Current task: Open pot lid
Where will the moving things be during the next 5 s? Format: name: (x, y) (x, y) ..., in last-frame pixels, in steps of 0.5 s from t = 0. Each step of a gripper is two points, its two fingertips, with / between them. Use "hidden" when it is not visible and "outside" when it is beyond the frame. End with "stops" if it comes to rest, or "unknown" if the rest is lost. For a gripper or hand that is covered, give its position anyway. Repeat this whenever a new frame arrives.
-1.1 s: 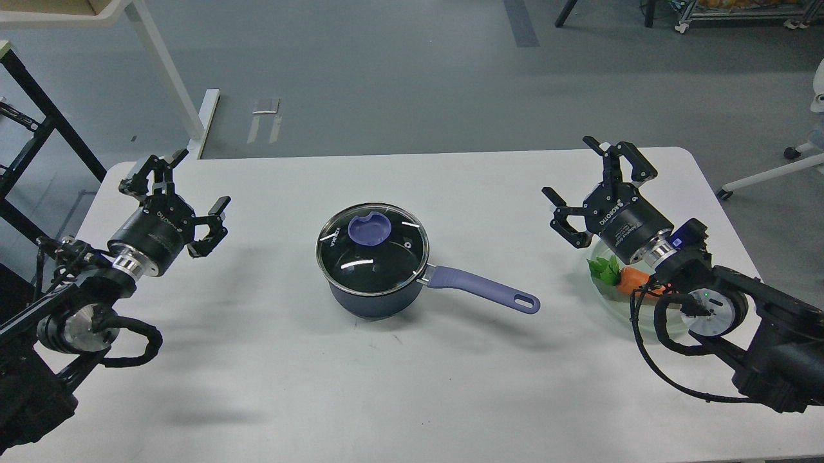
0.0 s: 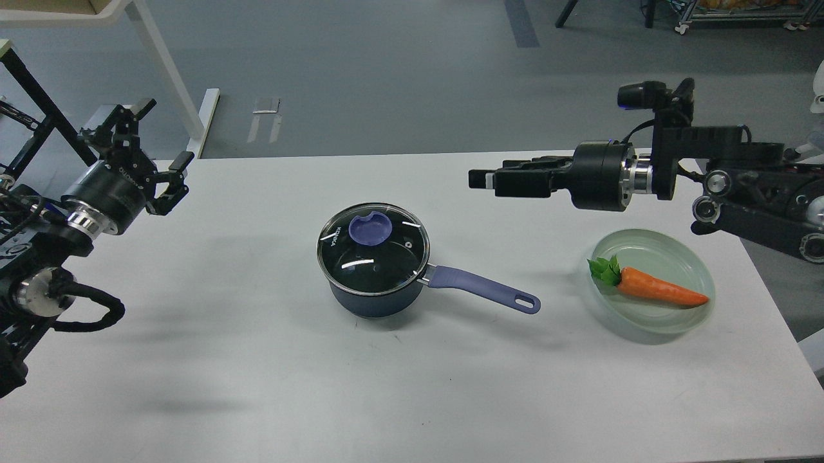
glass pot lid with purple knob: (373, 248) (373, 248) (373, 248) (373, 249) (372, 251) (371, 254) (372, 255) (372, 255) (372, 256) (335, 237) (260, 242)
robot's left gripper: (152, 104)/(188, 152) (169, 96)/(205, 145) (180, 86)/(215, 136) (190, 85)/(225, 136) (199, 82)/(228, 133) (359, 164)/(329, 149) (383, 254)/(357, 212) (381, 258)/(356, 218) (383, 247)/(374, 233) (370, 236)/(362, 223) (232, 230)/(222, 217)
robot's right gripper: (476, 161)/(506, 160) (482, 306)/(500, 266) (470, 306)/(480, 280) (469, 303)/(476, 282) (472, 300)/(476, 288) stops

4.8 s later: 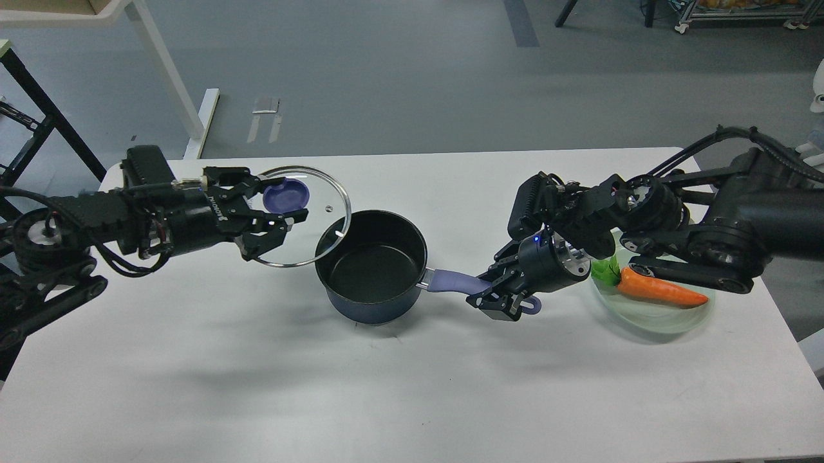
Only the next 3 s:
glass pot lid with purple knob: (297, 216) (221, 268) (197, 296) stops
robot's left gripper: (301, 208)/(292, 194) (202, 266)/(191, 254) (210, 295)/(196, 283) (211, 304)/(176, 273) (196, 159)/(155, 152) (138, 64)/(140, 112) (185, 113)/(210, 163)
robot's right gripper: (472, 301)/(476, 290) (472, 301)/(476, 289) (472, 301)/(476, 289) (471, 300)/(475, 288) (469, 313)/(483, 271) (433, 185)/(465, 161) (552, 38)/(536, 93)

